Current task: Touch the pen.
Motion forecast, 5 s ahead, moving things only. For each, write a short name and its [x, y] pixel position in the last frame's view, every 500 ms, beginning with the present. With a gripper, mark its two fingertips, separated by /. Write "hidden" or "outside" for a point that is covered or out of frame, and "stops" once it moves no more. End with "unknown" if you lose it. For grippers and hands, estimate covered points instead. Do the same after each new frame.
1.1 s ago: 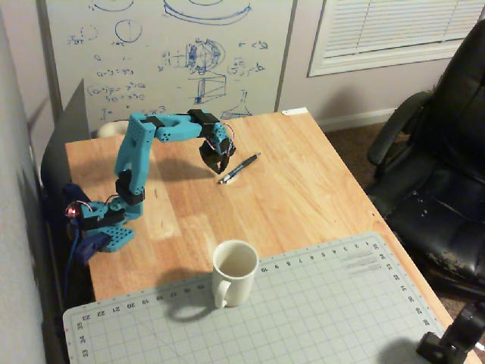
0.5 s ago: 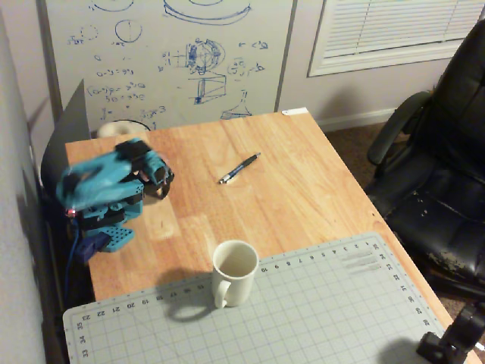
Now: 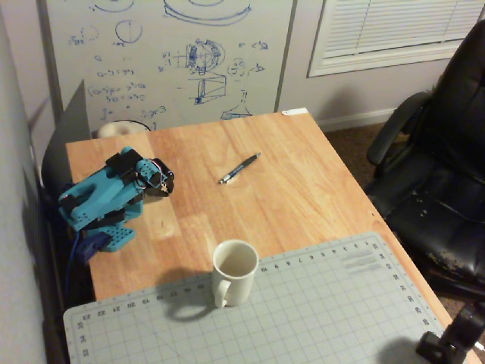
robot gripper: [168, 196]/[166, 196] [175, 187]/[173, 188] [200, 163]/[198, 164] [231, 151]/[228, 152] [244, 160]/[242, 161] [242, 166]/[240, 167] [242, 168]/[239, 168] stops

